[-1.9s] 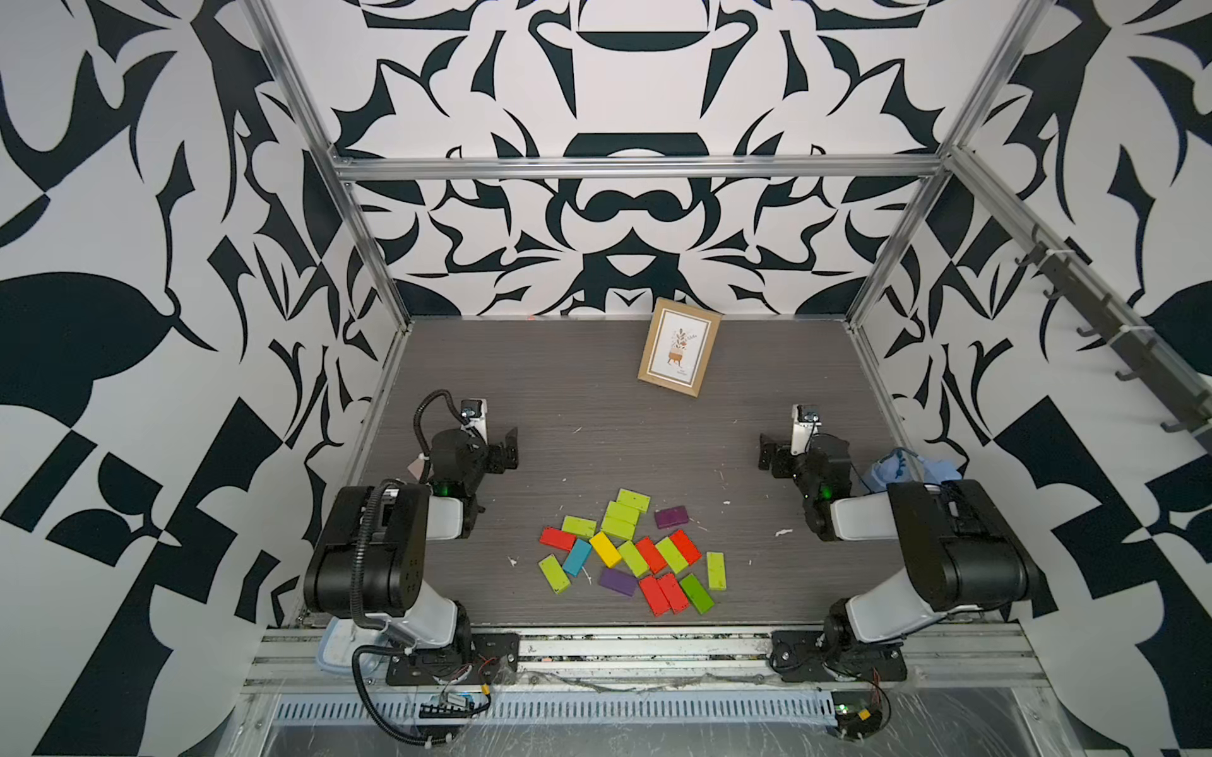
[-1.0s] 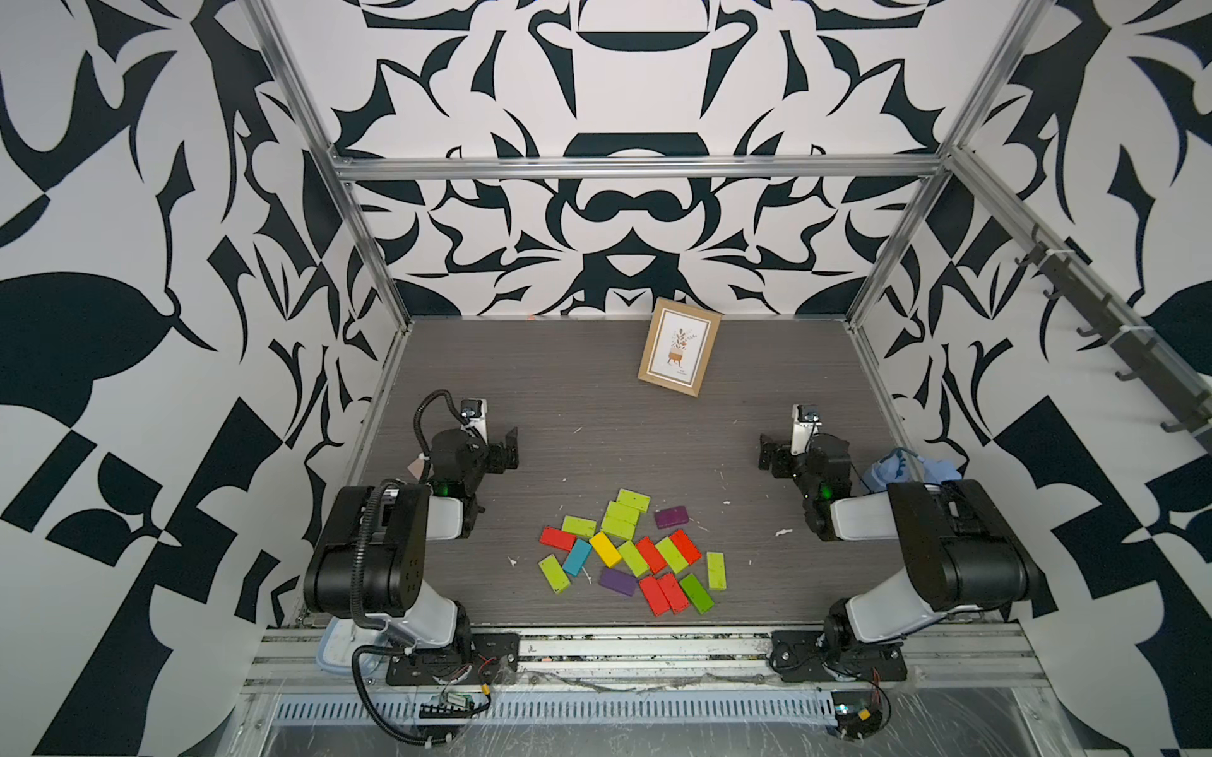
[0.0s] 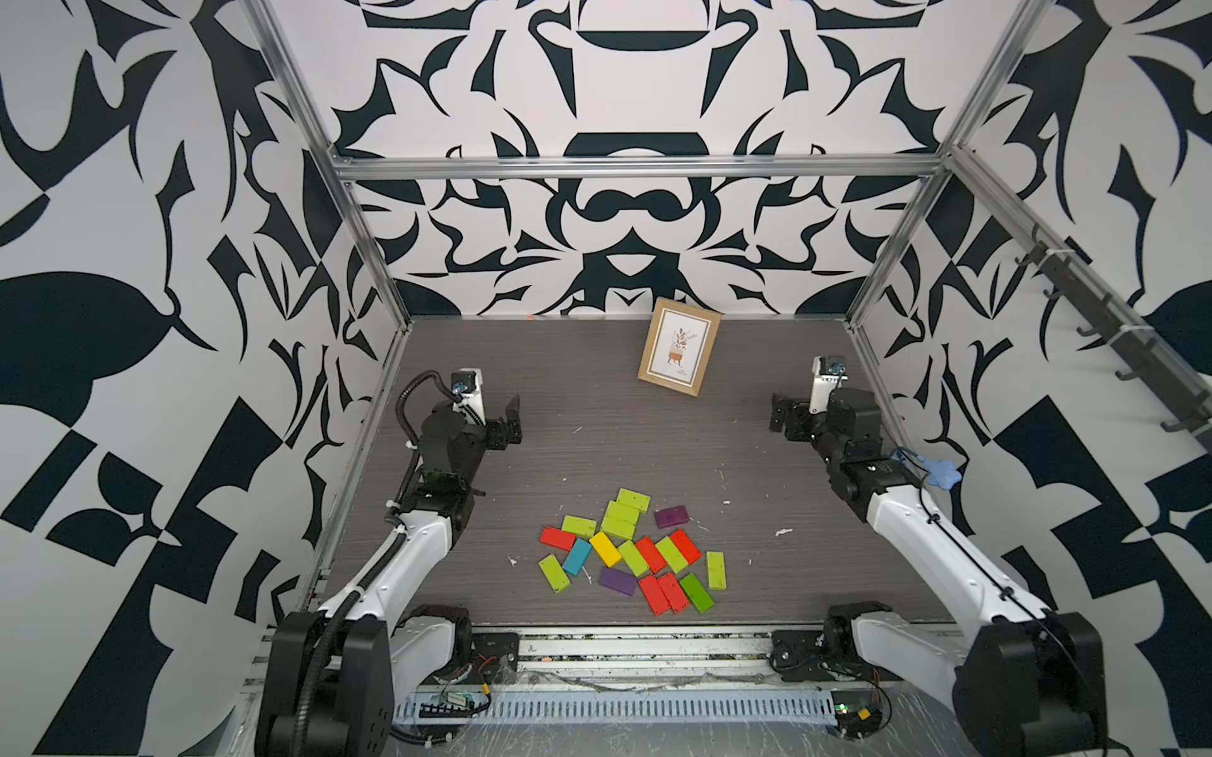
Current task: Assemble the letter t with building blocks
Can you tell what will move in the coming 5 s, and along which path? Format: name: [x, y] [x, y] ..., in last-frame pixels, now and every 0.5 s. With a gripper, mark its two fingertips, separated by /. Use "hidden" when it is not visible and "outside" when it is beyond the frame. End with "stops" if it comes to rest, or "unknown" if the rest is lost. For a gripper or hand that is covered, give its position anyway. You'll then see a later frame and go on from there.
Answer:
lime green block: [716, 570] [716, 570] [716, 570] [716, 570] [716, 570] [721, 570] [731, 557] [741, 496] [746, 454] [745, 442] [744, 436]
robot's left gripper: [467, 394]/[518, 397] [495, 419]/[545, 421] [487, 446]/[537, 445] stops
robot's right gripper: [774, 397]/[825, 400] [738, 479]/[781, 479] [720, 542]/[757, 538] [715, 564]/[747, 561] [707, 575]/[737, 571] [711, 577]/[735, 574] [720, 571]/[735, 568] [731, 504]/[746, 503] [739, 457]/[753, 456] [740, 438]/[753, 438] [736, 438]/[748, 438]

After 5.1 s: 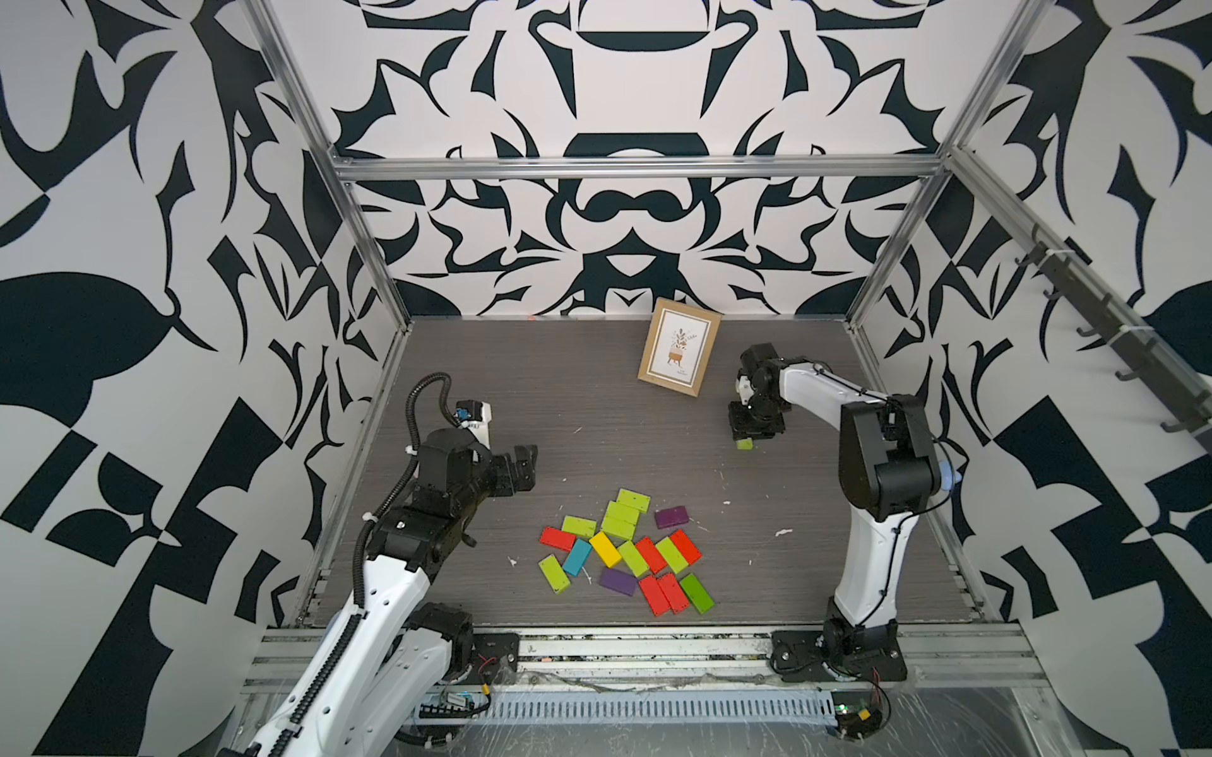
robot's right gripper: [735, 437]/[748, 437] [735, 436]/[748, 436] [730, 436]/[753, 437] [726, 423]/[757, 423] [708, 456]/[741, 449] [703, 535]/[731, 525] [695, 586]/[720, 571] [688, 598]/[709, 583] [689, 598]/[708, 586] [697, 601]/[717, 588] [700, 596]/[713, 586]

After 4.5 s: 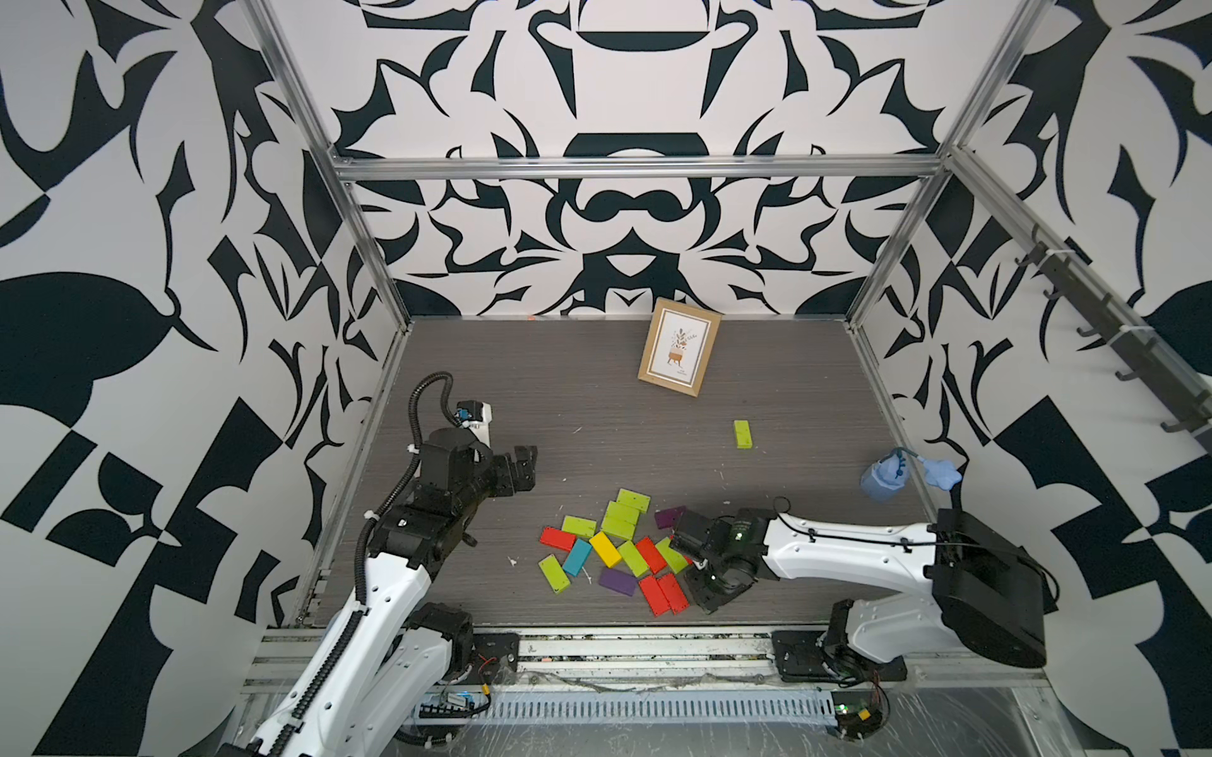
dark green block: hidden hidden hidden hidden [708, 457] [710, 434] [710, 431] [712, 431] [716, 434] stops
robot's right gripper: [697, 601]/[717, 588] [700, 596]/[713, 586] [693, 565]/[705, 555] [696, 490]/[705, 476] [706, 453]/[709, 437] [705, 431]/[704, 417] [707, 436]/[705, 423] [715, 442]/[713, 430] [722, 442]/[720, 429] stops

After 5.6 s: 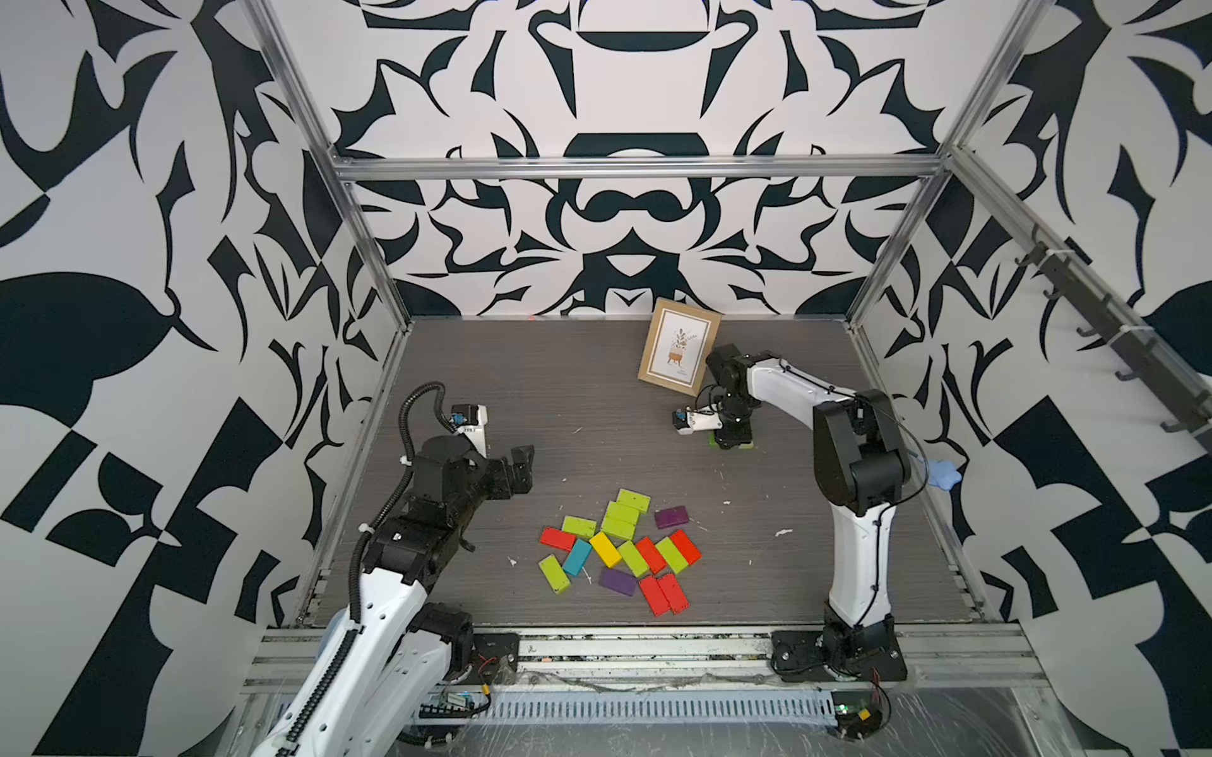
dark purple block: [670, 517] [670, 517] [670, 517] [670, 517] [670, 517] [670, 517] [670, 517] [672, 513] [694, 484] [730, 442] [763, 438]
robot's right gripper: [724, 448]/[722, 436] [723, 447]/[722, 435] [721, 448]/[720, 432] [708, 435]/[706, 415] [686, 503]/[682, 480] [672, 519]/[669, 497] [672, 530]/[669, 509] [672, 525]/[669, 512] [683, 480]/[681, 465] [732, 444]/[730, 430] [765, 449]/[763, 436]

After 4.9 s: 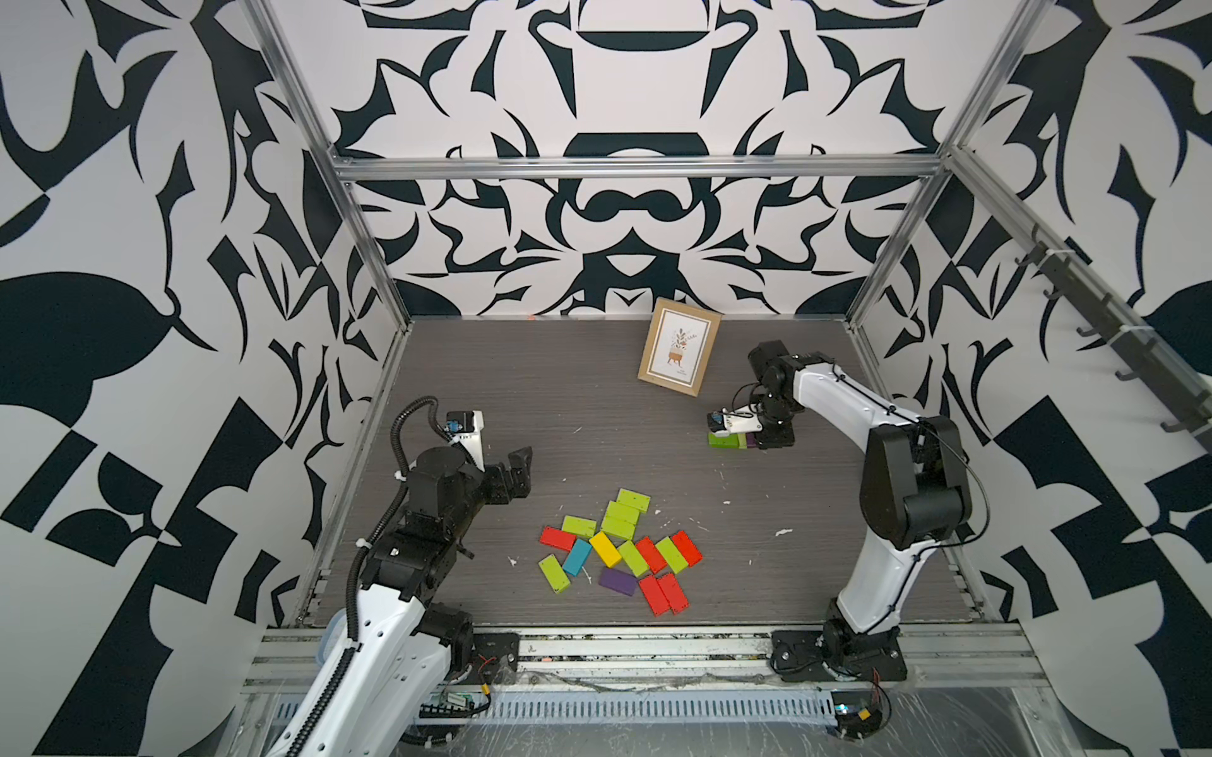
robot's right gripper: [762, 447]/[760, 435] [776, 451]/[774, 439] [772, 450]/[770, 439] [767, 450]/[765, 439] [766, 450]/[764, 439] [763, 449]/[761, 438] [763, 450]/[761, 438] [763, 451]/[761, 436] [759, 450]/[757, 432] [756, 431]/[756, 410] [724, 434]/[731, 409]

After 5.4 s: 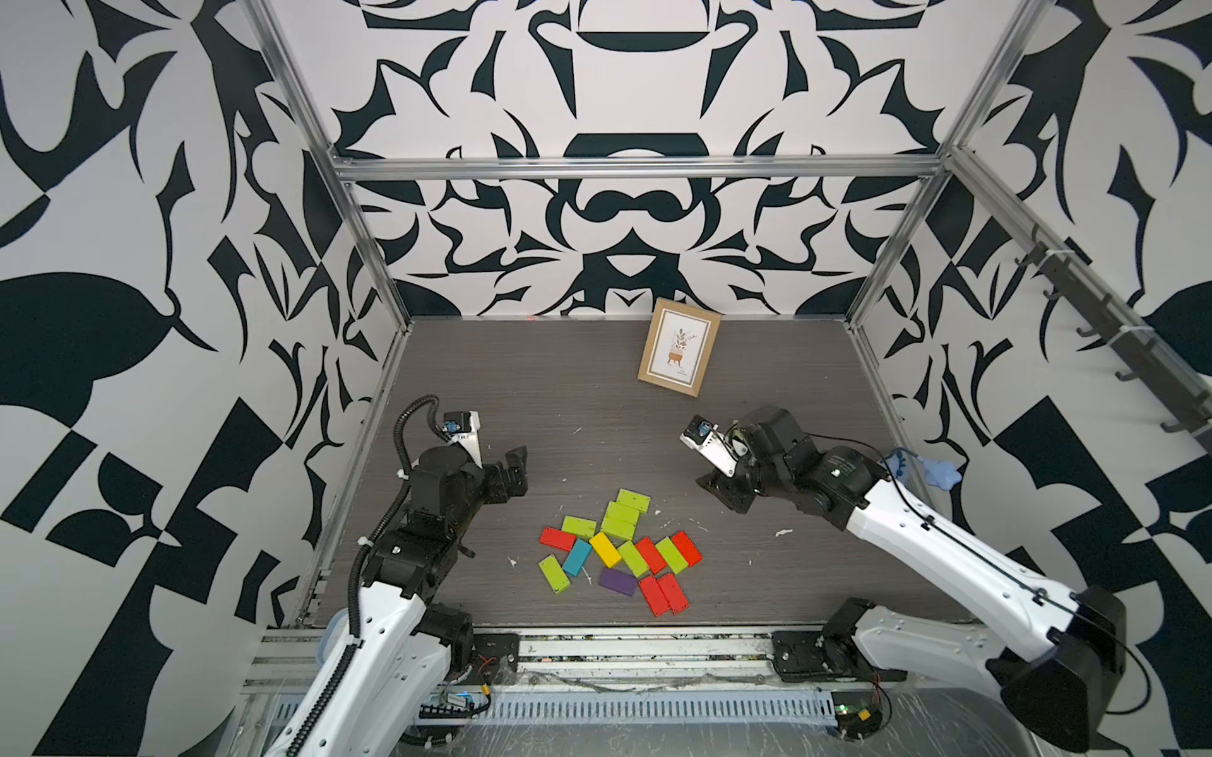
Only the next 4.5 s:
red block: [686, 545] [686, 545] [686, 545] [686, 545] [687, 545] hidden hidden hidden [753, 464] [748, 464]
robot's right gripper: [699, 481]/[714, 458] [690, 511]/[708, 496] [683, 539]/[700, 526] [679, 550]/[695, 538] [685, 553]/[701, 542] [693, 543]/[705, 535] [723, 480]/[737, 476] [757, 460]/[772, 460] [745, 465]/[758, 465] [740, 468]/[754, 468]

